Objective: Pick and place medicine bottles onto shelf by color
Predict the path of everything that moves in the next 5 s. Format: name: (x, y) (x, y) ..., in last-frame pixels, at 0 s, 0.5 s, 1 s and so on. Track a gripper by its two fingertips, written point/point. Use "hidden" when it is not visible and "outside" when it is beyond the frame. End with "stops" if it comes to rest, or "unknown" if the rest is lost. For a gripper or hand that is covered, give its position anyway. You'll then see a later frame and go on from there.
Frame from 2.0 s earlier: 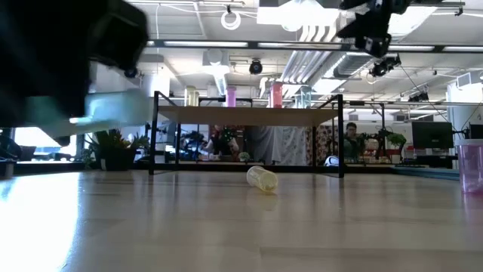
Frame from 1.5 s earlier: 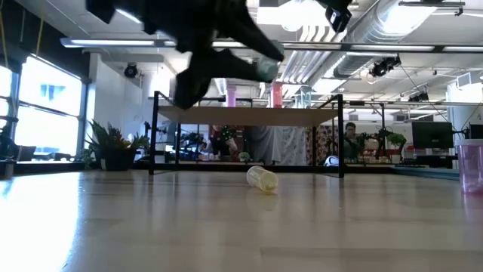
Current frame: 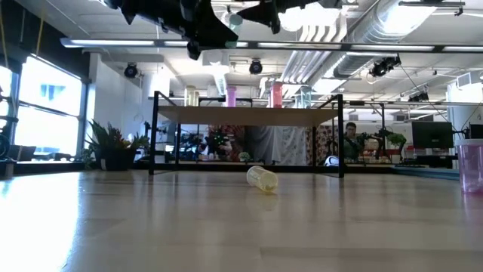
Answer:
teal medicine bottle: (232, 31) (233, 27) (234, 25) (235, 25) (236, 26) (239, 18) (221, 27) (196, 56) (188, 76) (187, 87) (188, 92)
robot's left gripper: (236, 45)/(237, 41) (237, 41)/(239, 36) (239, 33)/(241, 29) (239, 34)/(241, 29) (236, 40)/(240, 30) (212, 24)/(216, 11) (189, 10)/outside (185, 12)/outside (183, 14)/(189, 3) (182, 18)/(188, 7) (182, 17)/(188, 7)
robot's right gripper: outside/(237, 15) (232, 5)/(234, 21) (232, 9)/(233, 19) (232, 10)/(233, 17) (232, 13)/(234, 20) (241, 1)/(243, 8) (216, 14)/(218, 19) (190, 46)/(193, 51) (181, 62)/(185, 67) (183, 77)/(187, 81) (183, 81)/(187, 85)

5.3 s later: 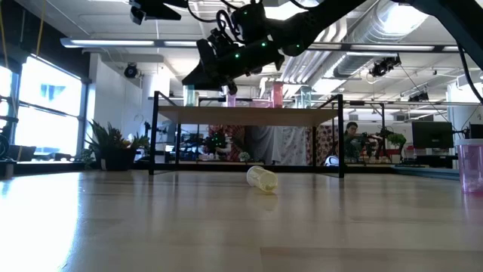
robot's left gripper: (182, 17)/(188, 7) (182, 17)/(188, 7) (182, 18)/(188, 7) (182, 18)/(188, 8) (181, 20)/(187, 10) (181, 21)/(187, 10) (180, 23)/(187, 12) (179, 24)/(186, 13) (179, 26)/(185, 15) (178, 26)/(185, 15) (185, 41)/(192, 32)
robot's right gripper: (183, 82)/(188, 86) (183, 79)/(190, 85) (194, 57)/(201, 64) (226, 50)/(232, 56) (244, 51)/(249, 55) (241, 61)/(247, 66) (237, 46)/(244, 52) (241, 78)/(247, 82) (248, 96)/(253, 98) (254, 93)/(259, 96) (247, 67)/(252, 70)

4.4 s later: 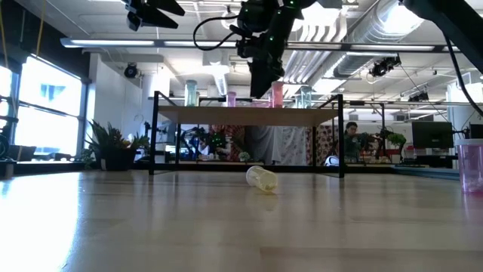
robot's left gripper: (179, 26)/(185, 15) (183, 39)/(190, 29) (187, 42)/(194, 34) (216, 31)/(221, 26) (245, 46)/(249, 44) (258, 73)/(260, 73) (258, 89)/(258, 90) (260, 93)/(260, 93) (260, 101)/(261, 103) (254, 106)/(254, 107) (252, 108)/(252, 108)
robot's right gripper: (252, 97)/(257, 99) (247, 68)/(252, 71) (249, 76)/(249, 76) (264, 56)/(264, 56) (278, 43)/(278, 43) stops

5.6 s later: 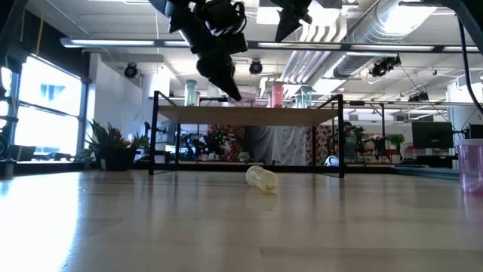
purple medicine bottle: (243, 97) (238, 77) (234, 52) (230, 27) (231, 21) hidden hidden hidden hidden hidden (257, 4)
robot's left gripper: (240, 99)/(239, 99) (233, 79)/(233, 79) (221, 49)/(220, 50) (222, 31)/(220, 33) (228, 13)/(224, 19) outside outside outside outside outside outside
robot's right gripper: (276, 43)/(276, 43) (274, 41)/(275, 41) (252, 12)/(254, 20) (239, 10)/(240, 20) outside/(238, 8) outside outside outside outside outside (257, 5)/(258, 11)

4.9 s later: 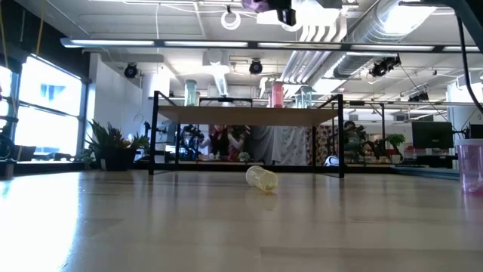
purple medicine bottle: (256, 3) (260, 3) (255, 3) (244, 8) (242, 11) (241, 16) (233, 38) (225, 60) (218, 79) (216, 86) (214, 94)
robot's left gripper: outside outside outside (232, 5)/outside (236, 13)/(238, 6) (237, 11)/(238, 7) (234, 16)/(235, 13) (222, 38)/(222, 38) (216, 74)/(215, 73) (214, 84)/(212, 84) (213, 86)/(210, 85)
robot's right gripper: (255, 2)/(256, 9) (257, 2)/(258, 6) outside (245, 15)/(245, 17) (243, 16)/(243, 19) (244, 16)/(244, 19) (245, 18)/(246, 24) (252, 27)/(256, 31) (257, 33)/(261, 36) stops

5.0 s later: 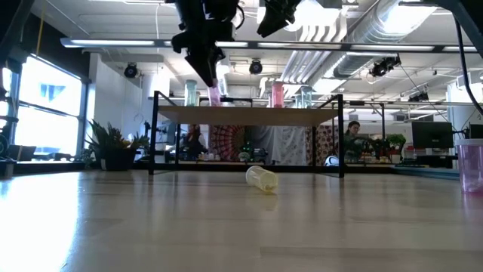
robot's left gripper: (213, 86)/(210, 85) (215, 89)/(211, 89) (215, 90)/(211, 90) (215, 89)/(212, 90) (228, 64)/(227, 65) (238, 54)/(243, 53) (235, 63)/(239, 61) (227, 67)/(230, 64) (205, 32)/(208, 29) (190, 40)/(194, 36) (189, 47)/(193, 42)
robot's right gripper: (258, 34)/(262, 37) (258, 34)/(262, 37) (258, 34)/(262, 37) (258, 34)/(262, 37) (258, 34)/(262, 37) (258, 34)/(263, 38) (259, 35)/(264, 38) (259, 35)/(266, 39) (249, 16)/(257, 23) (248, 6)/(254, 13) (241, 59)/(249, 65)

